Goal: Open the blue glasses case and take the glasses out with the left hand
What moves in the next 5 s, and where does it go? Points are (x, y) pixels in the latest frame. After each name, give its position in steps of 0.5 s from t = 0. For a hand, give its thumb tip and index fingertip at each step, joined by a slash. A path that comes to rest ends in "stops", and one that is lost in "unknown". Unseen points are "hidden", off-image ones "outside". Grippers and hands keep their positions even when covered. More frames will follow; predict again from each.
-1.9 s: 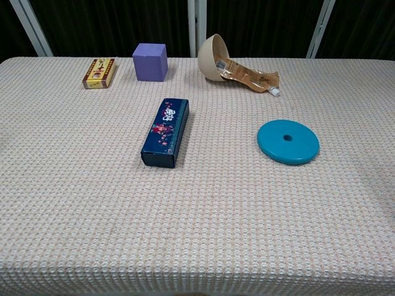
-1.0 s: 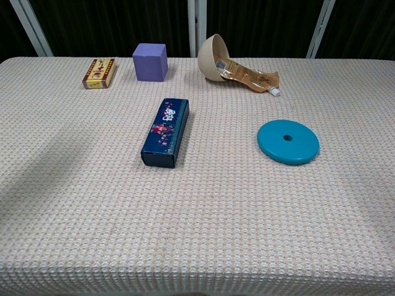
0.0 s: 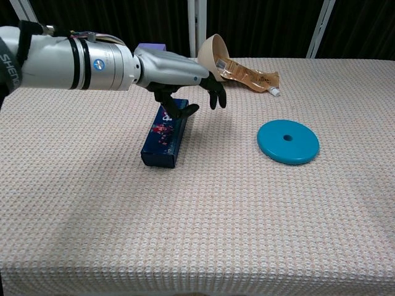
blue glasses case: (165, 133) (148, 133) (136, 133) (134, 134) (134, 134) (132, 132) (130, 128) (130, 128) (130, 126) (130, 120) (131, 114)
left robot hand: (197, 107)/(213, 108) (150, 106)/(157, 110) (118, 106)/(121, 111) (123, 116)/(130, 110) (135, 132)/(153, 102) (124, 137)/(151, 94) (117, 134)/(140, 102) (119, 129)/(135, 109) (121, 126)/(130, 112) (123, 118)/(129, 105) (122, 102)/(132, 93)

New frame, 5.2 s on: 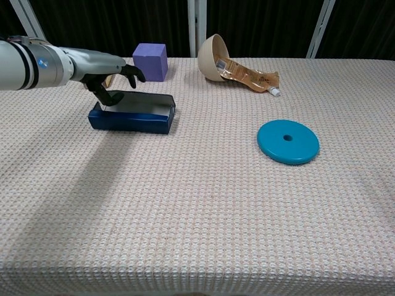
blue glasses case: (132, 112) (134, 111) (134, 112) (141, 122) (117, 139) (92, 139) (97, 146) (104, 161) (104, 168) stops
wire-frame glasses: hidden hidden hidden hidden (98, 138) (76, 133) (83, 136) (101, 142) (111, 147) stops
left robot hand: (122, 94)/(134, 87) (125, 84)/(134, 80) (144, 110)/(149, 112) (147, 125)/(149, 127) (88, 138)/(92, 139) (63, 94)/(69, 99) (86, 105)/(91, 110) (110, 113)/(117, 116) (109, 125)/(121, 117) (107, 143)/(120, 129) (109, 141)/(120, 131)

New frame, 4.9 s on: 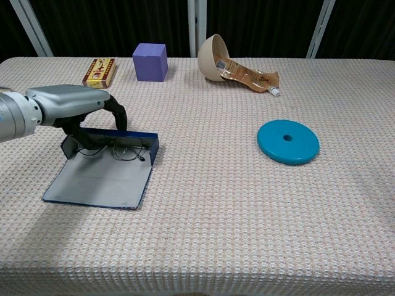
blue glasses case: (104, 168) (100, 168) (104, 152) (124, 113) (131, 121) stops
wire-frame glasses: (111, 147) (109, 146) (114, 130) (127, 97) (111, 154) (111, 152) (111, 152) (111, 152) (110, 152) (107, 146) (65, 159)
left robot hand: (109, 141)/(120, 131) (109, 139)/(119, 131) (115, 123)/(125, 118) (125, 86)/(135, 79) (136, 96)/(144, 91) (137, 106)/(150, 78) (102, 149)/(117, 134) (107, 155)/(118, 144) (108, 154)/(112, 150) (102, 146)/(104, 143) (58, 158)/(60, 154)

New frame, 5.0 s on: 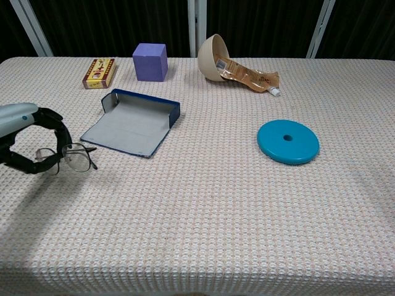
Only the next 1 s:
wire-frame glasses: (65, 159) (68, 180) (69, 178)
left robot hand: (58, 158)/(60, 154) (62, 178)/(78, 168) outside

